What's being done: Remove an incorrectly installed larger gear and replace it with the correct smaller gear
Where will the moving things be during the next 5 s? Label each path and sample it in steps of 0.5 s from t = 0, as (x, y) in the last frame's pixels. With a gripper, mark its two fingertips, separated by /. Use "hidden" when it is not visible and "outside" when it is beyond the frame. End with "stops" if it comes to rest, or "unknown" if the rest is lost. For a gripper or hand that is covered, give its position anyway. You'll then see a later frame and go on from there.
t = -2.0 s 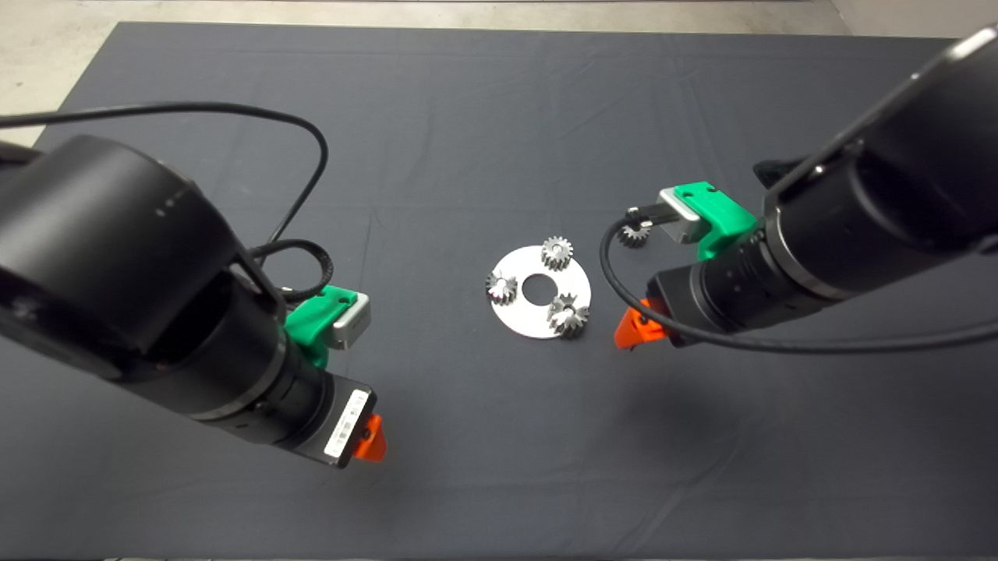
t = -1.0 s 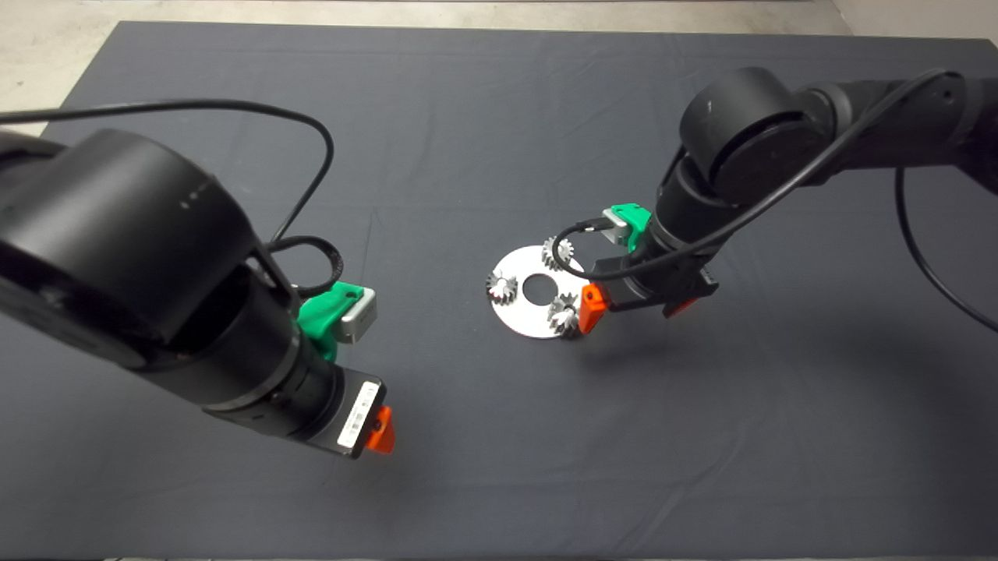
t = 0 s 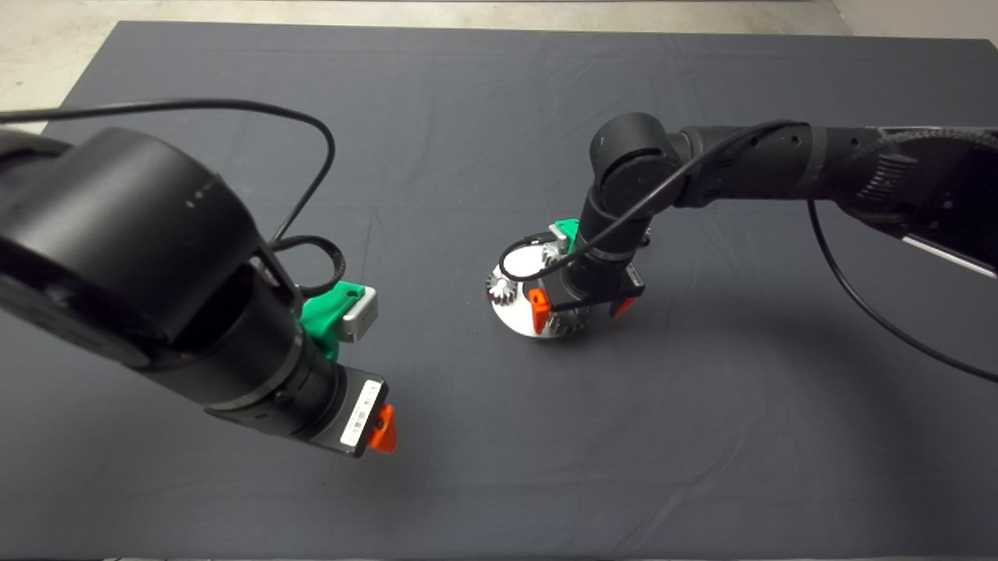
large metal bevel gear: (568, 315) (568, 315) (568, 315) (568, 315) (568, 315) (569, 315) (577, 307) (606, 228) (672, 301) (690, 314) (695, 320)
robot's left gripper: (300, 424)/(384, 443) (300, 424)/(384, 442) (300, 424)/(384, 442) (300, 424)/(384, 442) (300, 424)/(384, 442) (299, 424)/(384, 441) (300, 421)/(384, 438) (304, 409)/(388, 423) (313, 407)/(396, 422) (331, 401)/(413, 418) (339, 396)/(421, 412)
robot's right gripper: (543, 328)/(609, 316) (544, 325)/(605, 313) (548, 323)/(599, 313) (553, 323)/(595, 314) (554, 322)/(587, 316) (554, 322)/(585, 316) (557, 315)/(587, 308) (592, 210)/(627, 203) (665, 285)/(697, 285) (680, 316)/(710, 318) (680, 322)/(713, 323)

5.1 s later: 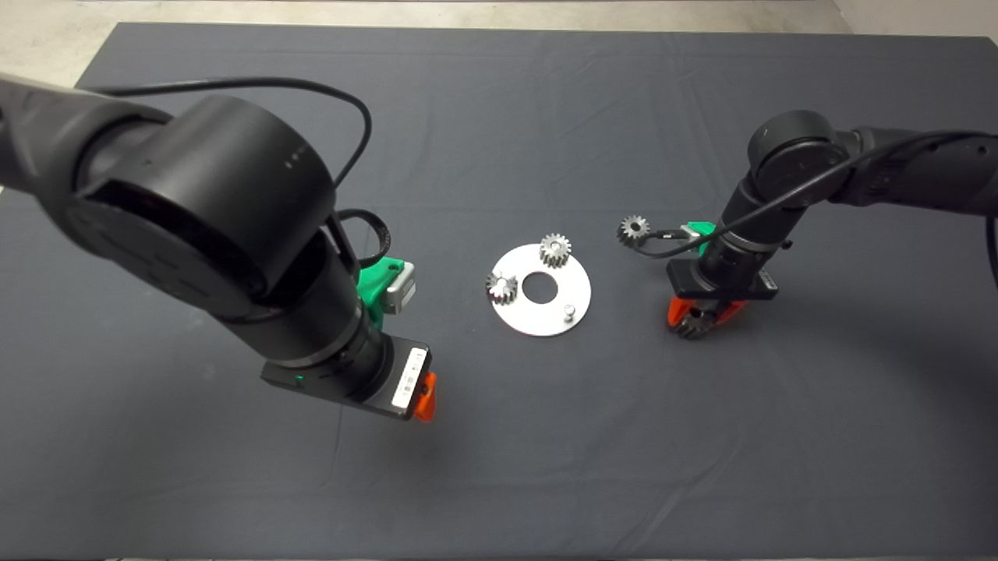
robot's right gripper: (680, 322)/(712, 323) (678, 288)/(719, 287) (673, 283)/(725, 283) (657, 256)/(708, 256) (628, 237)/(675, 236) (618, 252)/(663, 248) (613, 249)/(658, 244) (618, 244)/(662, 238) (620, 241)/(664, 235) (619, 240)/(663, 235) (618, 239)/(655, 233)

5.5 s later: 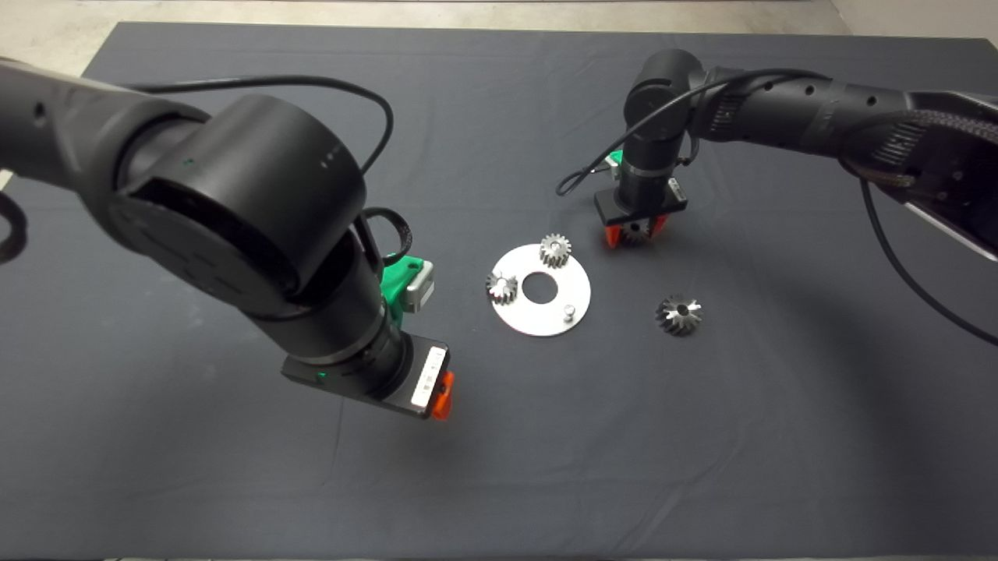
small metal bevel gear: (635, 231) (635, 231) (636, 231) (636, 233) (640, 223) (650, 175) (618, 210) (590, 248) (574, 299) (571, 307) (569, 320)
robot's left gripper: (357, 392)/(438, 410) (357, 392)/(438, 410) (358, 392)/(439, 411) (361, 393)/(442, 412) (362, 391)/(443, 410) (363, 387)/(444, 405) (363, 384)/(444, 402) (363, 376)/(443, 393) (363, 358)/(441, 371) stops
robot's right gripper: (615, 240)/(648, 233) (620, 238)/(649, 233) (626, 236)/(651, 233) (626, 238)/(649, 235) (621, 236)/(644, 233) (639, 187)/(665, 186) (619, 225)/(646, 222) (571, 258)/(599, 253) (562, 307)/(589, 303) (557, 316)/(584, 312) (557, 330)/(583, 324)

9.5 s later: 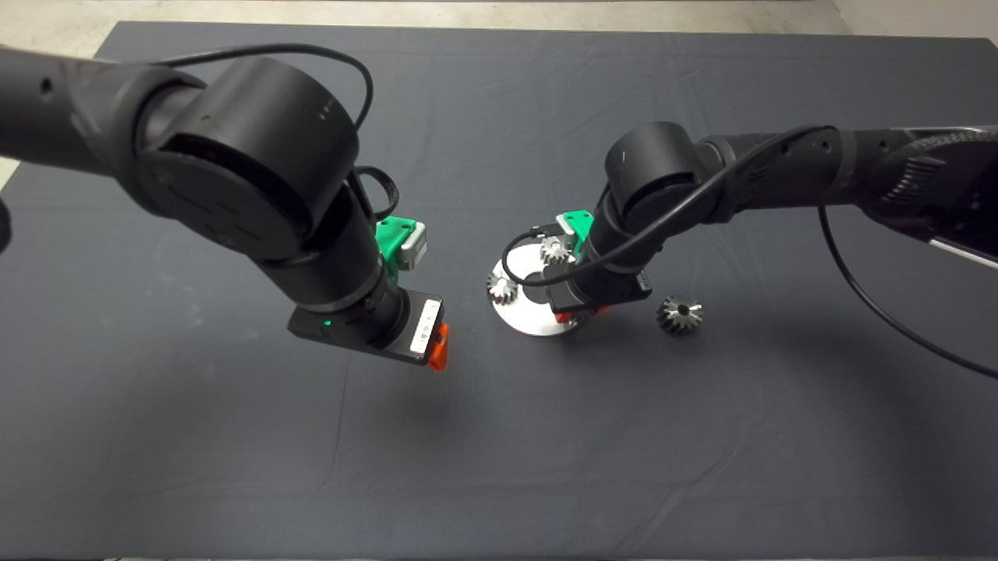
small metal bevel gear: (579, 313) (584, 314) (580, 317) (569, 313) (568, 310) (569, 310) (569, 310) (564, 310) (557, 310) (556, 304) (557, 296)
robot's right gripper: (566, 317)/(589, 313) (572, 317)/(596, 314) (564, 322)/(587, 318) (555, 312)/(579, 308) (555, 311)/(578, 307) (556, 311)/(580, 307) (557, 311)/(581, 307) (555, 311)/(579, 307) (543, 313)/(566, 310) (542, 304)/(566, 300) (545, 299)/(568, 296)

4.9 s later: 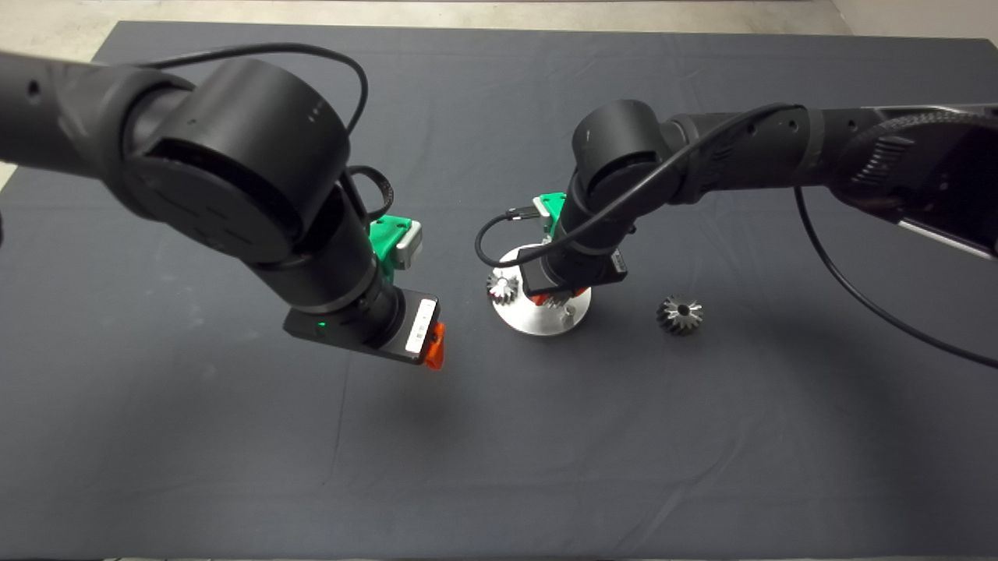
small metal bevel gear: (557, 295) (559, 298) (562, 302) (567, 304) (573, 307) (577, 313) (577, 315) (574, 315) (563, 312) (553, 312) (549, 312)
small metal bevel gear: (501, 288) (501, 288) (501, 288) (501, 288) (501, 288) (501, 288) (501, 288) (501, 288) (495, 280) (490, 271) (489, 269)
robot's right gripper: (544, 300)/(567, 296) (548, 299)/(571, 296) (550, 304)/(573, 301) (555, 309)/(578, 305) (566, 312)/(589, 309) (565, 317)/(588, 314) (565, 321)/(588, 318) (564, 316)/(587, 313) (549, 316)/(572, 313) (540, 316)/(563, 313) (534, 318)/(558, 314)

